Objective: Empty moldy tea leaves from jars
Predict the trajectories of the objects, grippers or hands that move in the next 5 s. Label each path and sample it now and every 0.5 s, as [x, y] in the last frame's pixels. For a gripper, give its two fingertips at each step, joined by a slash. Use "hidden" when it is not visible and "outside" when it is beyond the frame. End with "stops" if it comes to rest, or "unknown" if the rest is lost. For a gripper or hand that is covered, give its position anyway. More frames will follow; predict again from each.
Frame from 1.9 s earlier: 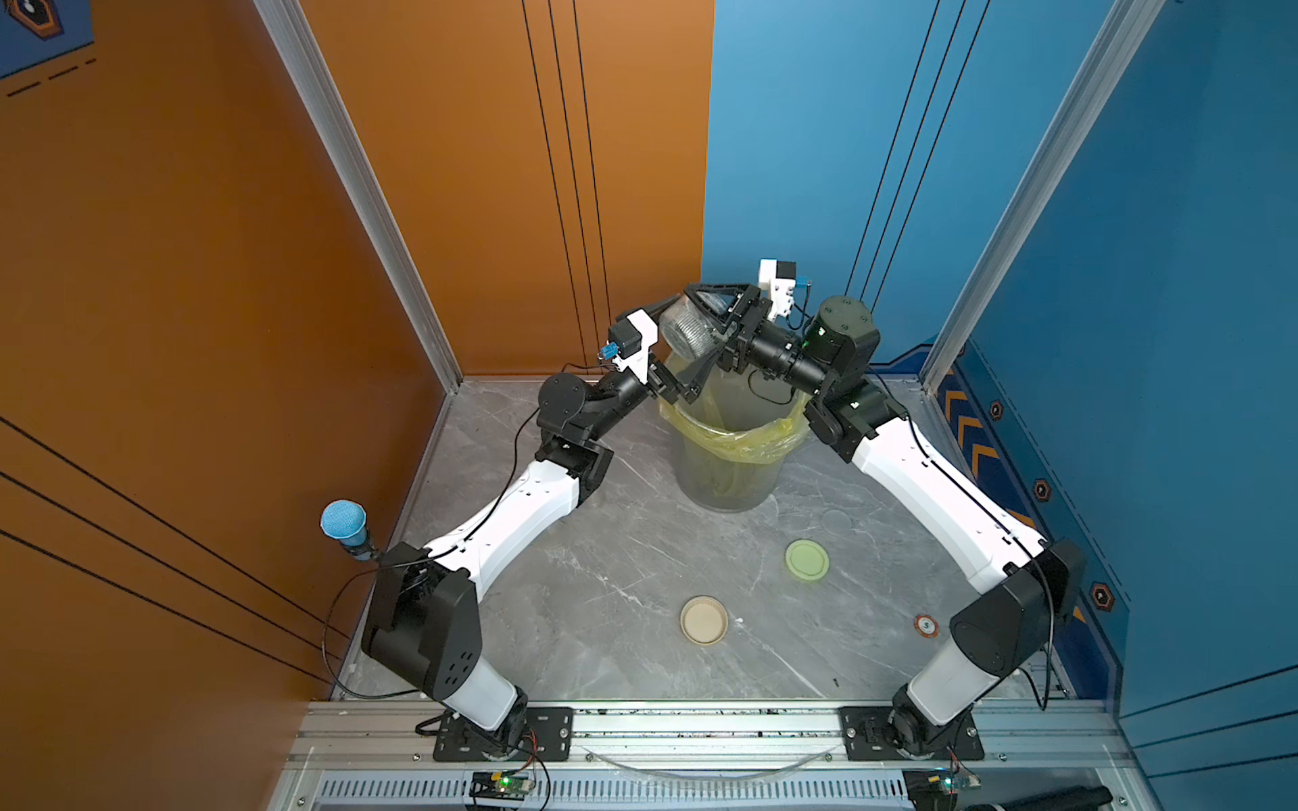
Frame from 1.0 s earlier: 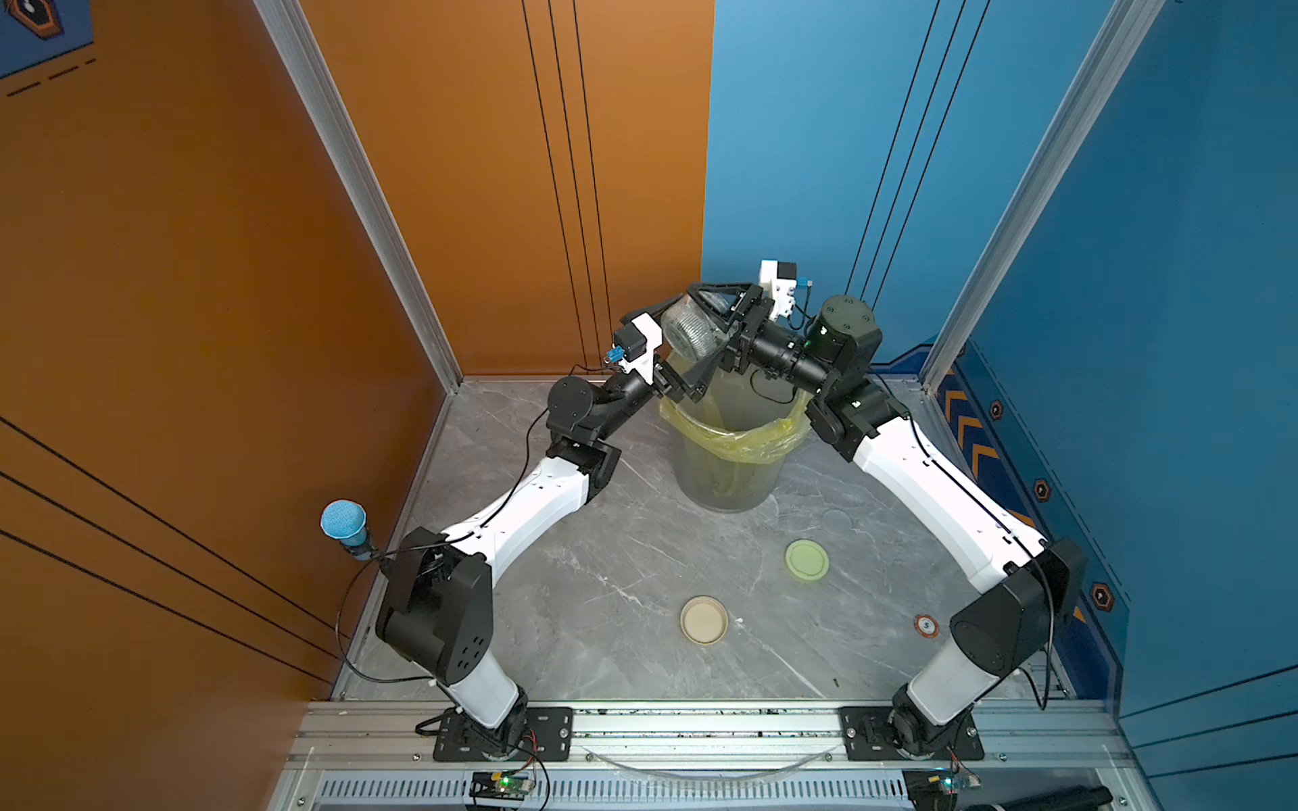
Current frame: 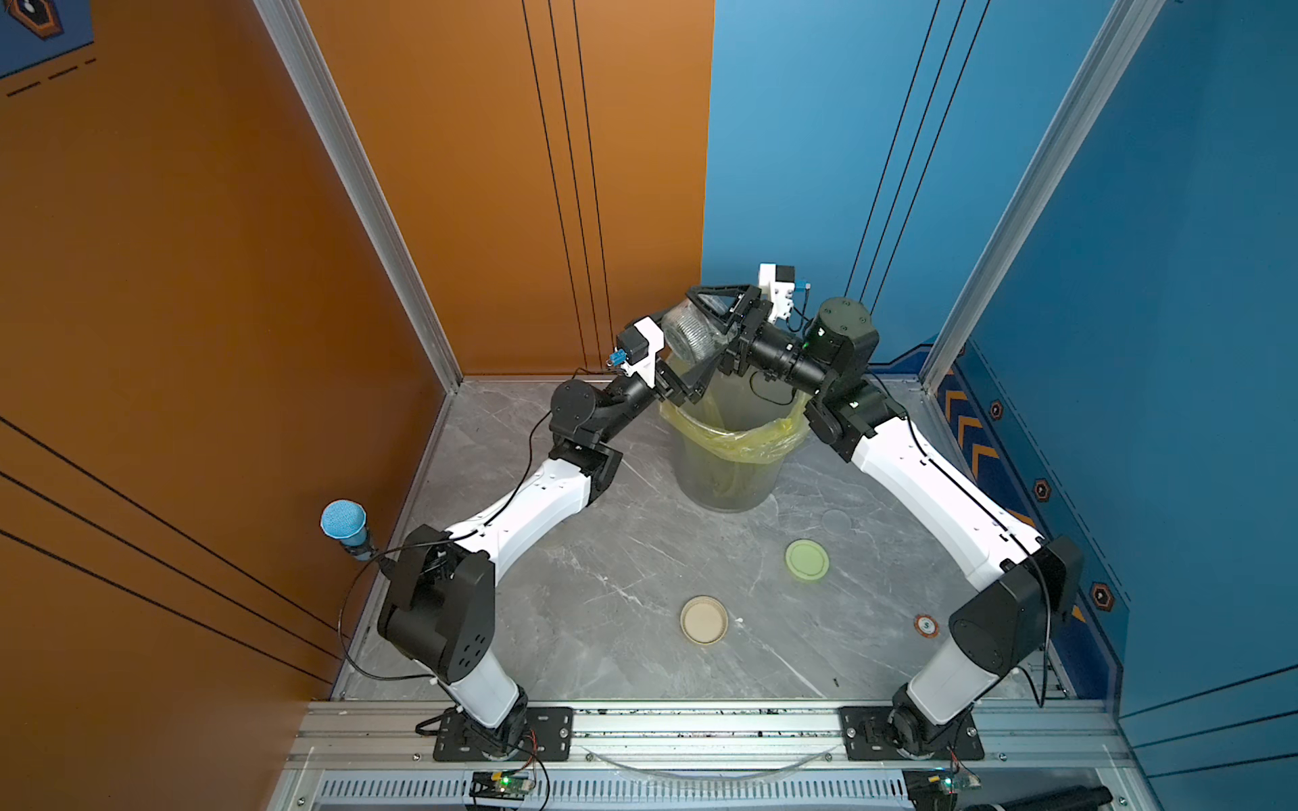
clear glass jar: [694, 330] [702, 341] [706, 346] [712, 357] [730, 375] [726, 379] [722, 381] [718, 383] [700, 379] [684, 403] [686, 402]
bin with yellow liner: [738, 418] [738, 418] [738, 418] [738, 418] [738, 418] [738, 418] [735, 418] [730, 416] [700, 430] [698, 452] [698, 452]
robot's left gripper: [688, 305]/[727, 346] [693, 319]/[729, 358] [694, 333]/[728, 369] [694, 334]/[727, 370] [714, 366]/[747, 393] [708, 380]/[741, 408] [704, 379]/[739, 408] [695, 385]/[729, 415] [678, 376]/[714, 407] [661, 408]/[696, 437] [655, 407]/[690, 440]
robot's right gripper: [689, 291]/[690, 325] [702, 303]/[705, 340] [766, 298]/[766, 336] [818, 316]/[831, 351] [804, 338]/[827, 370] [808, 344]/[832, 375] [786, 366]/[819, 381] [778, 396]/[799, 399] [762, 398]/[771, 398] [757, 411]/[766, 411] [750, 413]/[770, 412]

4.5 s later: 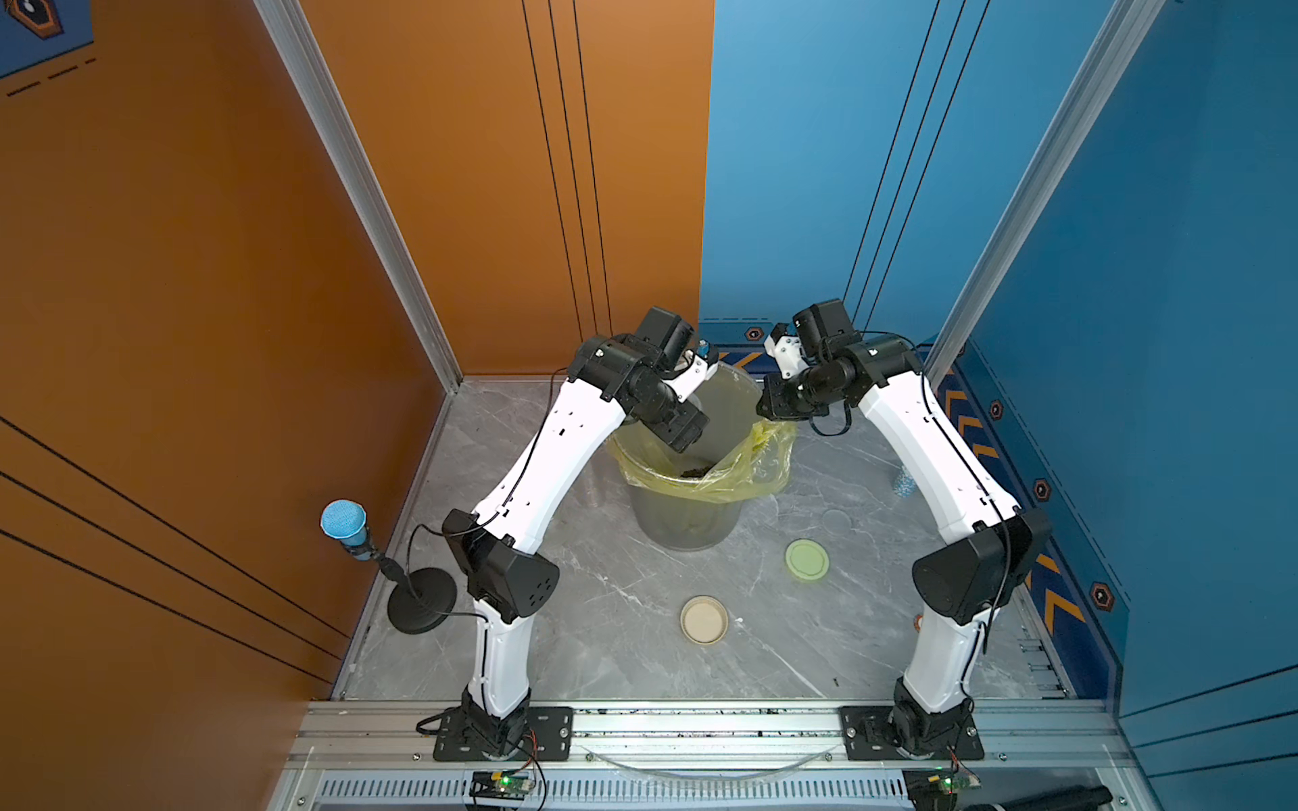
clear glass jar: [684, 403] [686, 402] [688, 401] [689, 371] [679, 336] [673, 353] [691, 409] [691, 400] [683, 381] [667, 362] [660, 365]
robot's left gripper: [661, 408]/[696, 437] [655, 407]/[690, 440] [662, 395]/[697, 429] [665, 363]/[705, 395] [655, 312]/[701, 333] [640, 326]/[687, 346] [674, 354]/[718, 390] [672, 414]/[706, 448] [645, 358]/[693, 392] [649, 352]/[698, 381] [642, 348]/[692, 378]
robot's right gripper: [757, 411]/[766, 411] [750, 413]/[770, 412] [748, 399]/[796, 400] [811, 363]/[849, 381] [797, 338]/[806, 368] [764, 343]/[776, 372] [788, 339]/[801, 370] [800, 337]/[813, 368] [779, 344]/[789, 373] [703, 361]/[716, 387] [685, 338]/[691, 365]

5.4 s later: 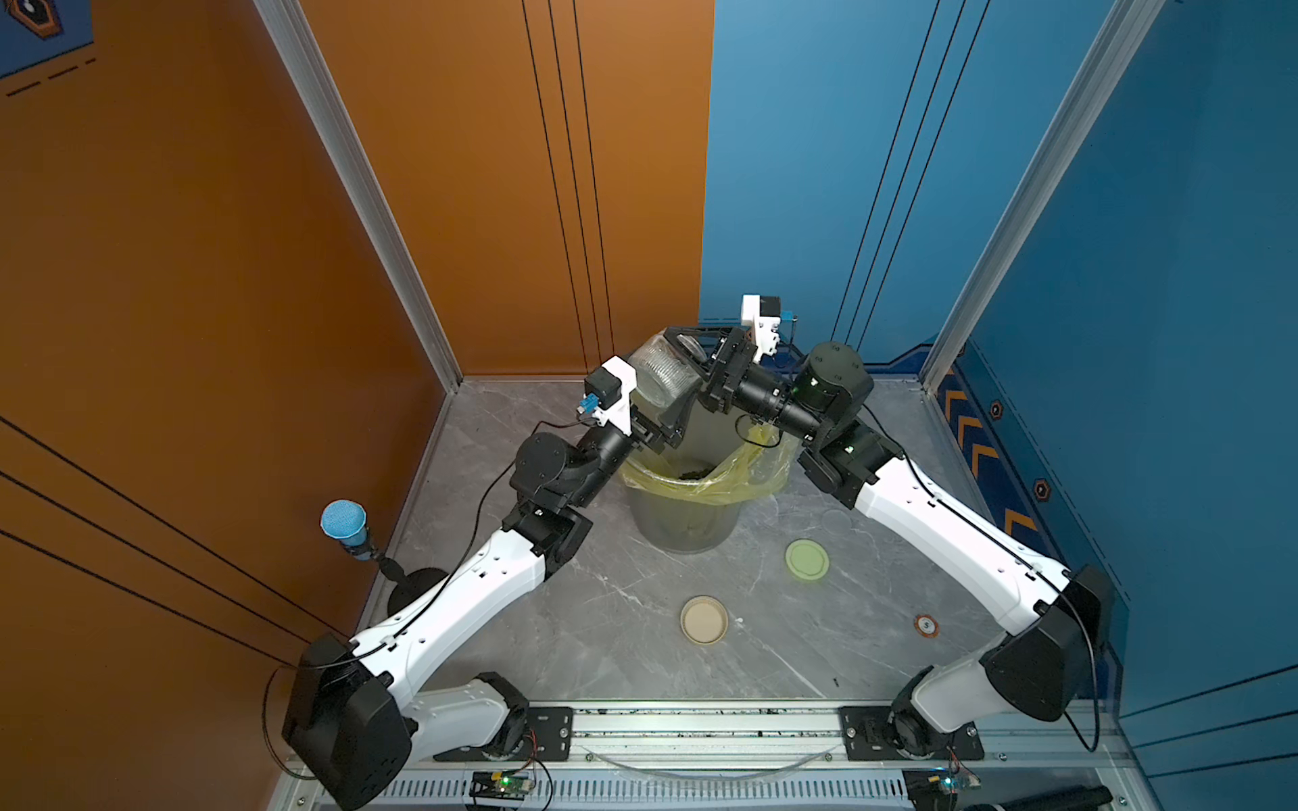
clear glass jar: [665, 369] [661, 365] [667, 359] [664, 362] [663, 364] [663, 365] [688, 362] [763, 375] [803, 418] [830, 466] [799, 479]
robot's left gripper: [648, 346]/[697, 379] [646, 345]/[692, 377] [656, 338]/[701, 372] [655, 343]/[700, 377] [652, 346]/[698, 382] [646, 349]/[699, 392] [604, 374]/[660, 418] [585, 398]/[642, 434] [556, 415]/[617, 437] [526, 444]/[590, 460] [519, 468]/[583, 482]
robot's right gripper: [667, 332]/[671, 361] [659, 337]/[666, 364] [652, 341]/[657, 366] [653, 341]/[657, 366] [651, 344]/[656, 369] [653, 343]/[659, 367] [678, 334]/[686, 357] [732, 367]/[758, 376] [816, 427]/[856, 433] [813, 458]/[851, 467] [783, 472]/[819, 477]

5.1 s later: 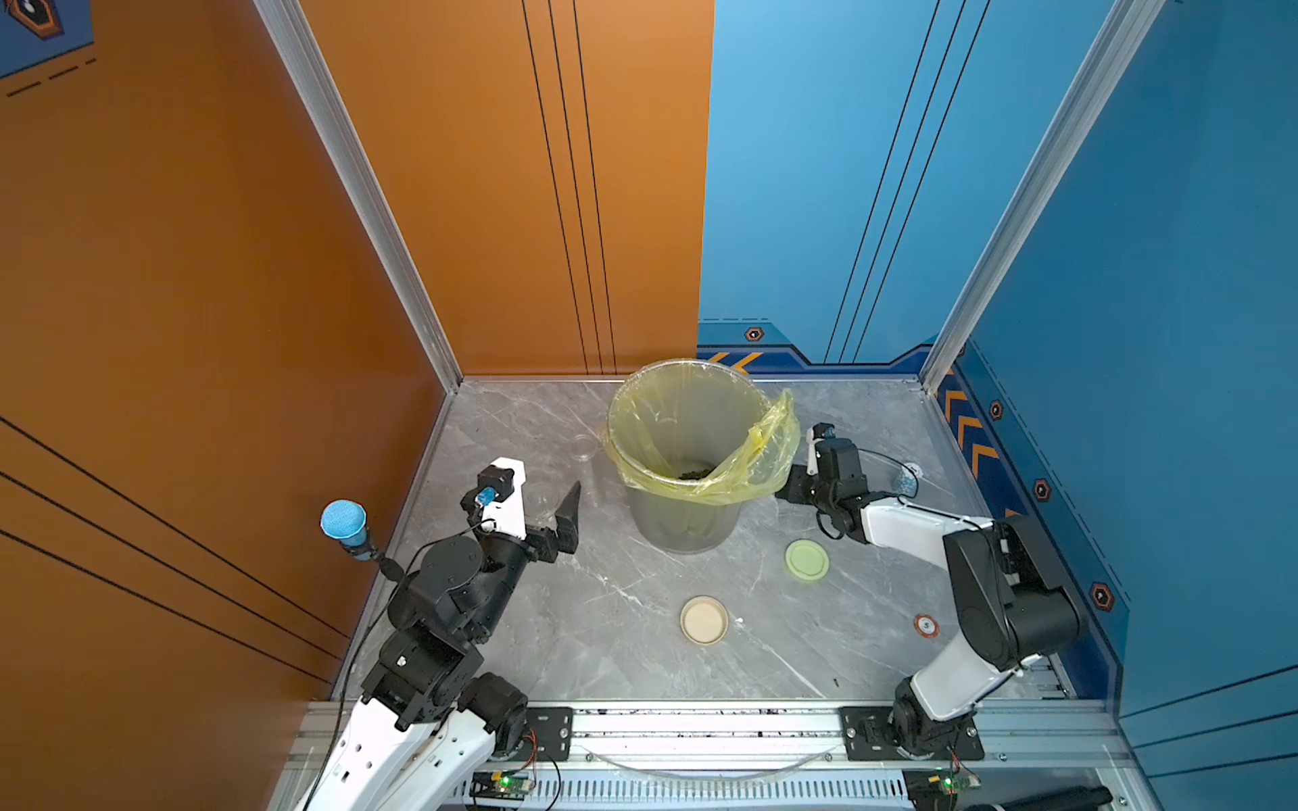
robot's left gripper: [517, 471]/[580, 485] [514, 477]/[578, 490] [514, 477]/[578, 490] [510, 482]/[573, 494] [502, 491]/[567, 503] [501, 493]/[565, 502] [499, 508]/[559, 509] [485, 493]/[538, 486] [510, 463]/[561, 461] [508, 462]/[559, 460] [486, 473]/[538, 467]
robot's right gripper: [776, 473]/[812, 477] [761, 473]/[797, 474] [753, 476]/[789, 475] [752, 480]/[788, 478] [751, 482]/[795, 479] [762, 474]/[810, 472] [835, 478]/[894, 485] [885, 509]/[943, 528] [882, 503]/[938, 521] [876, 494]/[932, 511] [877, 490]/[933, 506]

